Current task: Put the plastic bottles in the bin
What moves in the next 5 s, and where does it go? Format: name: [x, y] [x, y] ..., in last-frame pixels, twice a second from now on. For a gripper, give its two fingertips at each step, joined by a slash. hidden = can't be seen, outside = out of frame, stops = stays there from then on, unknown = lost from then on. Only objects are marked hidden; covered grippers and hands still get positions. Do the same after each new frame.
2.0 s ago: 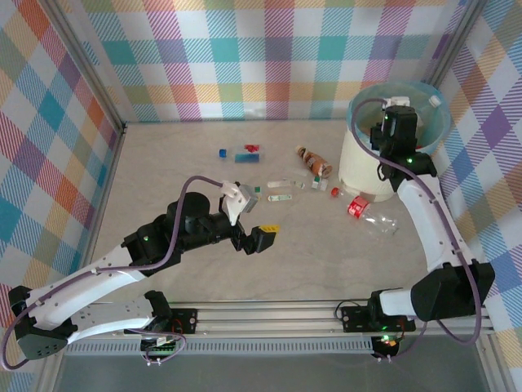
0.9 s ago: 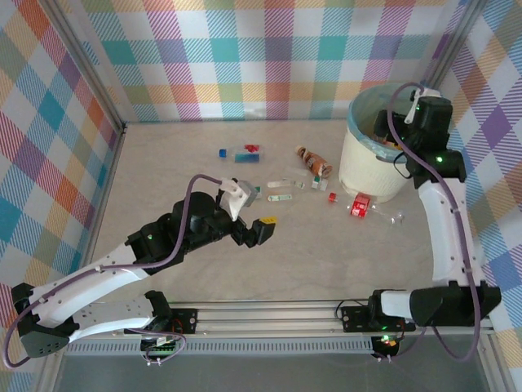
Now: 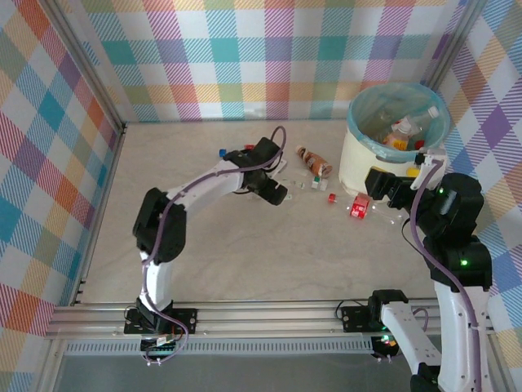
clear bottle with green neck band: [275, 191] [272, 190] [270, 188] [270, 187] [272, 185] [274, 185] [278, 187] [282, 188] [286, 185] [291, 181] hidden
robot's left gripper: [258, 182]/[278, 196] [264, 187]/[281, 199] [264, 188]/[280, 200] [261, 197]/[276, 205] [253, 207]/[266, 215] [271, 193]/[282, 206] [279, 202]/[289, 219] [278, 205]/[287, 222] [277, 205]/[286, 221] [265, 196]/[279, 222] [245, 192]/[263, 219]
robot's right gripper: [373, 167]/[406, 169] [372, 170]/[406, 170] [371, 171]/[405, 170] [369, 173]/[403, 172] [365, 177]/[397, 175] [334, 173]/[352, 172] [296, 189]/[308, 178] [277, 199]/[289, 186] [277, 193]/[286, 183] [283, 185]/[294, 175] [333, 122]/[360, 113]

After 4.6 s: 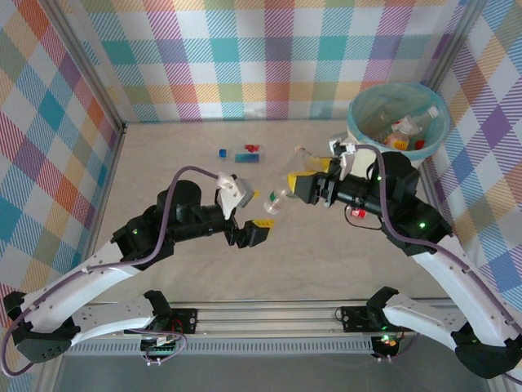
clear bottle with green neck band: [291, 180] hidden hidden hidden [385, 119] stops
robot's left gripper: [259, 195]/[274, 222] [244, 192]/[262, 219] [240, 195]/[258, 221] [236, 195]/[255, 221] [240, 196]/[260, 221] [244, 197]/[263, 222] [252, 193]/[274, 214] [272, 187]/[298, 195] [286, 198]/[308, 190] [301, 192]/[322, 182] [298, 195]/[313, 189]
robot's right gripper: [290, 175]/[303, 165] [357, 101]/[386, 95] [373, 99]/[399, 97] [371, 109]/[394, 112] [371, 117]/[400, 126] [378, 108]/[409, 119] [374, 133]/[396, 140] [352, 185]/[370, 191] [353, 185]/[370, 190] [349, 191]/[366, 195] [349, 192]/[365, 195]

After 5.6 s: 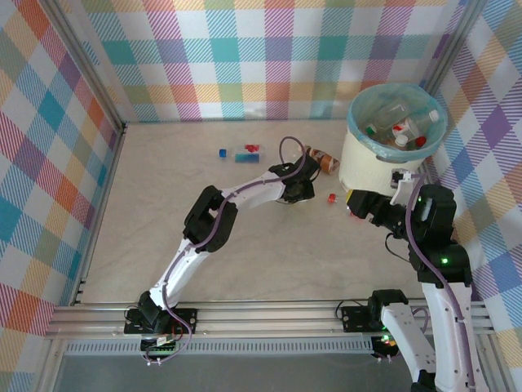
clear bottle with green neck band: hidden hidden hidden [306, 181] [303, 183] [300, 189] [319, 177] [364, 136] [374, 129] [376, 131] [378, 133]
robot's left gripper: [298, 195]/[307, 193] [288, 192]/[298, 191] [291, 193]/[302, 197] [290, 194]/[300, 201] [291, 204]/[300, 212] [285, 209]/[294, 219] [285, 212]/[293, 222] [280, 203]/[293, 219] [274, 201]/[288, 217] [270, 201]/[285, 216] [269, 202]/[284, 216]
robot's right gripper: [348, 192]/[365, 196] [348, 189]/[365, 194] [341, 177]/[355, 179] [332, 170]/[342, 167] [308, 173]/[322, 165] [301, 175]/[317, 168] [299, 178]/[308, 172] [345, 131]/[365, 125] [402, 94]/[431, 91] [394, 111]/[419, 109] [385, 130]/[409, 131]

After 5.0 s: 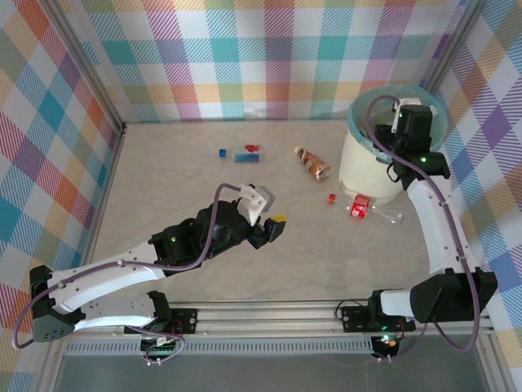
clear bottle with blue cap: [241, 154] [241, 154] [241, 154] [241, 154] [241, 154] [241, 154] [241, 154] [240, 151] [238, 149] [237, 147] [233, 145]
robot's left gripper: [269, 202]/[284, 216] [270, 203]/[285, 217] [273, 202]/[289, 217] [279, 203]/[294, 217] [269, 193]/[291, 206] [237, 188]/[263, 188] [238, 187]/[260, 178] [251, 166]/[268, 150] [248, 164]/[261, 144] [244, 169]/[256, 153] [227, 171]/[241, 156]
robot's right gripper: [384, 130]/[409, 131] [391, 130]/[413, 135] [392, 127]/[425, 137] [392, 119]/[414, 125] [380, 124]/[400, 131] [360, 151]/[380, 153] [314, 205]/[330, 205] [290, 218]/[308, 214] [297, 221]/[315, 216] [298, 225]/[317, 220] [296, 226]/[314, 221]

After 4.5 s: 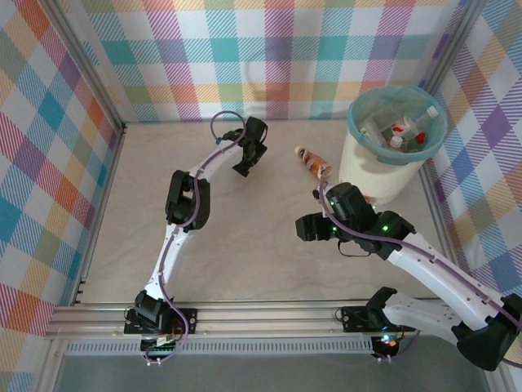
clear bottle with blue cap: [237, 147] [233, 145] [230, 143] [229, 143] [228, 144] [228, 137] [225, 111] [256, 161] [280, 158] [306, 154] [327, 151]
robot's left gripper: [244, 169]/[256, 153] [227, 172]/[241, 157] [219, 163]/[238, 150] [220, 158]/[239, 145] [227, 158]/[239, 151] [231, 159]/[237, 156] [229, 135]/[237, 134] [255, 188]/[261, 195] [269, 213]/[272, 222] [270, 211]/[275, 225] [256, 196]/[268, 217]
robot's right gripper: [298, 225]/[317, 220] [296, 226]/[314, 221] [295, 227]/[313, 222] [293, 228]/[311, 223] [293, 228]/[311, 223] [293, 226]/[311, 221] [303, 184]/[324, 175] [294, 173]/[312, 152] [272, 182]/[284, 162] [279, 177]/[289, 164] [344, 122]/[370, 110]

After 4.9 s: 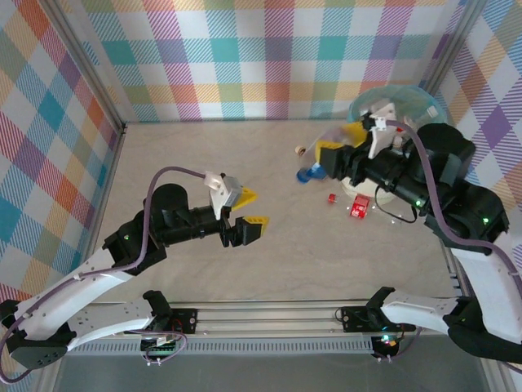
clear bottle with blue cap: [325, 152] [346, 143] [367, 134] [387, 126] [387, 123] [387, 121] [389, 118] stops
robot's left gripper: [257, 197]/[269, 219] [252, 196]/[265, 216] [245, 200]/[259, 219] [247, 201]/[261, 220] [248, 201]/[262, 220] [250, 201]/[264, 219] [262, 193]/[282, 208] [284, 169]/[309, 167] [299, 172]/[318, 161] [307, 172]/[322, 158] [312, 168]/[321, 158]
robot's right gripper: [319, 142]/[340, 129] [395, 86]/[426, 80] [386, 116]/[411, 112] [373, 129]/[395, 128] [369, 128]/[393, 129] [357, 121]/[387, 126] [365, 137]/[391, 140] [352, 172]/[376, 173] [348, 189]/[370, 190] [344, 196]/[364, 196] [343, 197]/[363, 197]

